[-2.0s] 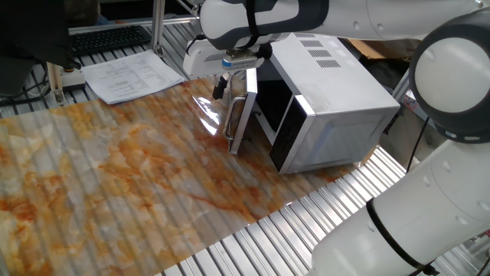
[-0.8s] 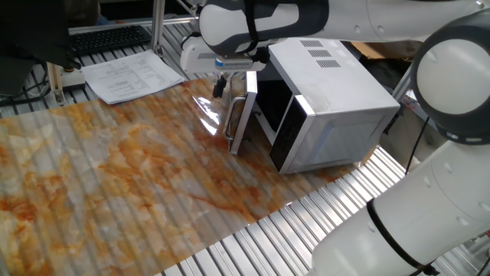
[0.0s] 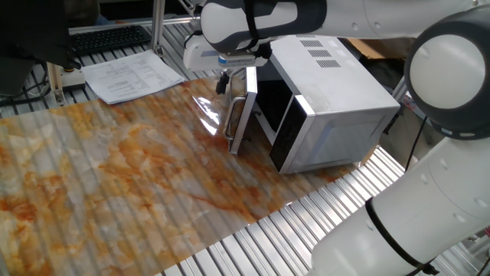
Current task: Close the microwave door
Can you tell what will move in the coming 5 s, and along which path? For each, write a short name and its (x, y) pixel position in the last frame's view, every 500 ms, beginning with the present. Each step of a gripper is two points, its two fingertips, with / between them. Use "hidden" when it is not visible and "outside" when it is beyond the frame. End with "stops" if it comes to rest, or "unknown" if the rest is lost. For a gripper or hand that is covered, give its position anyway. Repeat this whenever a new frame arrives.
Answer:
gripper: (221, 93)/(221, 93) (223, 91)/(223, 91) (223, 91)/(223, 91) (223, 91)/(223, 91) (223, 91)/(223, 91) (226, 92)/(226, 92) (234, 90)/(234, 90) (241, 93)/(241, 93) (247, 96)/(247, 96) (251, 99)/(251, 99) (255, 99)/(255, 99)

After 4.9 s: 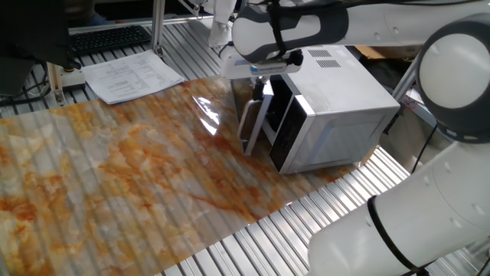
microwave door with handle: (248, 89) (251, 89) (251, 89) (251, 89) (251, 89) (252, 89) (254, 88) (256, 88) stops
gripper: (254, 99)/(254, 99) (261, 98)/(261, 98) (261, 98)/(261, 98) (261, 97)/(261, 97) (261, 97)/(261, 97) (264, 96)/(264, 96) (267, 98)/(267, 98) (273, 101)/(273, 101) (282, 102)/(282, 102) (287, 102)/(287, 102) (286, 102)/(286, 102)

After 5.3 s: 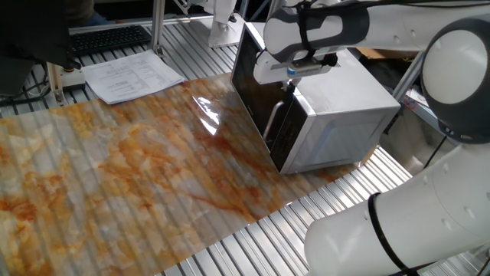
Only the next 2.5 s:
gripper: (286, 102)/(286, 102) (283, 95)/(283, 95) (275, 97)/(275, 97) (267, 102)/(267, 102) stops

